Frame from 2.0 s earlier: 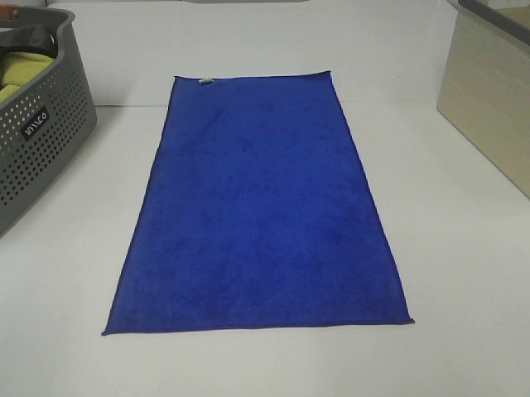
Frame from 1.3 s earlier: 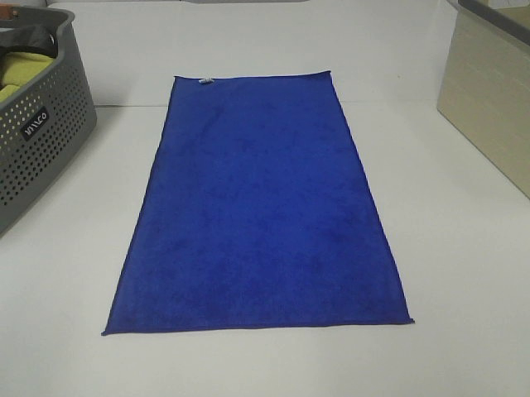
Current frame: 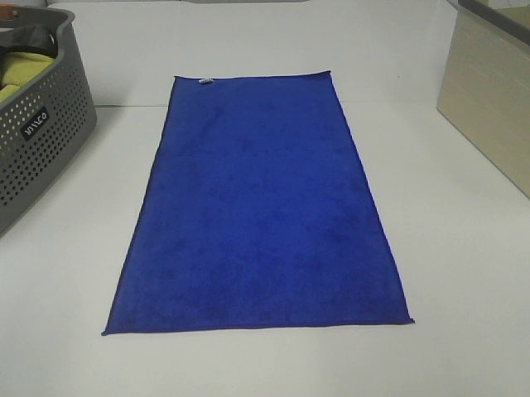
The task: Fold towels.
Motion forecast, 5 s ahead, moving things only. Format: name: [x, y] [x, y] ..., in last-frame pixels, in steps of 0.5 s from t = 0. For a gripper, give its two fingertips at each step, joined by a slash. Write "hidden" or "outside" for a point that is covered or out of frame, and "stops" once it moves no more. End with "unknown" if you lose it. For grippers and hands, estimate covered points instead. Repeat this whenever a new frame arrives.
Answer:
blue towel: [257, 207] [257, 207] [257, 207] [257, 207] [257, 207] [257, 207] [257, 207] [257, 207] [257, 207] [257, 207] [256, 226]
left gripper: outside outside outside outside outside [16, 208]/[4, 230] [95, 270]/[59, 290] [122, 282]/[92, 302] [148, 277]/[121, 297] [163, 282]/[145, 295] [136, 322]/[131, 329]
right gripper: outside outside outside outside outside [497, 229]/[526, 253] [420, 246]/[480, 265] [388, 264]/[439, 282] [355, 272]/[400, 291] [354, 280]/[382, 291] [384, 322]/[391, 326]

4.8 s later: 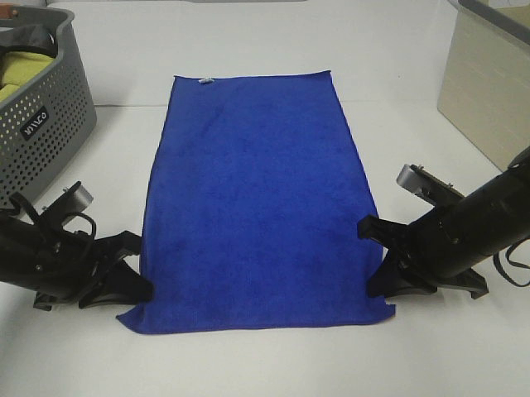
blue towel: [257, 207] [256, 254] [252, 222] [247, 185] [246, 158] [250, 151] [250, 157] stops
left gripper: [152, 290]/[147, 296] [111, 370]/[105, 378] [124, 267]/[119, 274] [141, 153]/[137, 159] [163, 94]/[158, 99] [178, 82]/[166, 91] [184, 99]/[160, 113] [186, 129]/[152, 144] [170, 153]/[132, 167] [163, 166]/[125, 186] [164, 175]/[143, 187]
right gripper: [369, 289]/[376, 293] [407, 371]/[414, 376] [383, 266]/[389, 271] [355, 152]/[360, 156] [338, 106]/[342, 109] [335, 98]/[343, 102] [335, 107]/[354, 115] [344, 120]/[379, 136] [355, 147]/[396, 165] [345, 164]/[385, 182] [340, 172]/[362, 182]

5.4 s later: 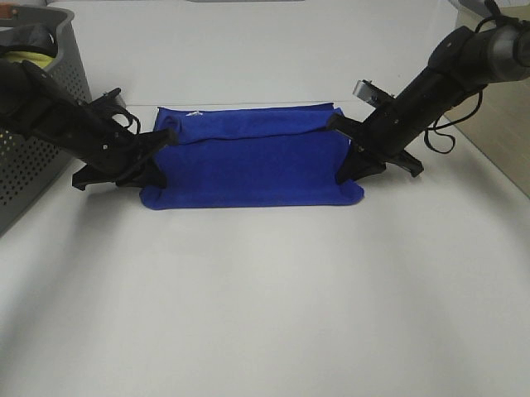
blue towel: [251, 157] [251, 191] [253, 189] [253, 165] [256, 163] [263, 164] [265, 164] [256, 164] [235, 160] [246, 153] [274, 156]
left gripper: [166, 181]/[161, 184] [148, 219]/[143, 223] [147, 192]/[143, 196] [160, 142]/[155, 145] [169, 144]/[156, 150] [177, 138]/[134, 152] [185, 147]/[147, 163] [178, 150]/[158, 159] [161, 131]/[157, 135] [213, 97]/[208, 101] [292, 98]/[278, 111]
right gripper: [338, 178]/[343, 180] [360, 216]/[365, 218] [363, 202]/[368, 204] [351, 149]/[356, 151] [343, 149]/[356, 154] [330, 138]/[375, 152] [330, 136]/[378, 151] [329, 135]/[377, 151] stops

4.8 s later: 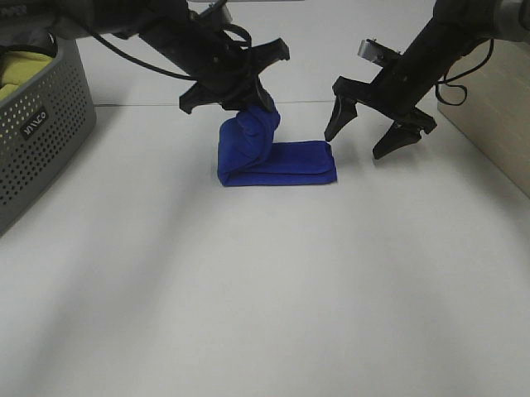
left gripper: [272, 106]/[267, 110] [322, 86]/[293, 113] [289, 17]/[257, 45] [232, 0]/[203, 8] [233, 0]/[203, 12] [233, 0]/[203, 21] outside outside outside outside outside
right gripper: [327, 138]/[375, 156] [325, 132]/[373, 152] [303, 56]/[346, 93] [268, 69]/[288, 120] [289, 127]/[318, 163] [295, 89]/[328, 126] [333, 53]/[383, 80] [401, 29]/[468, 48] outside outside outside

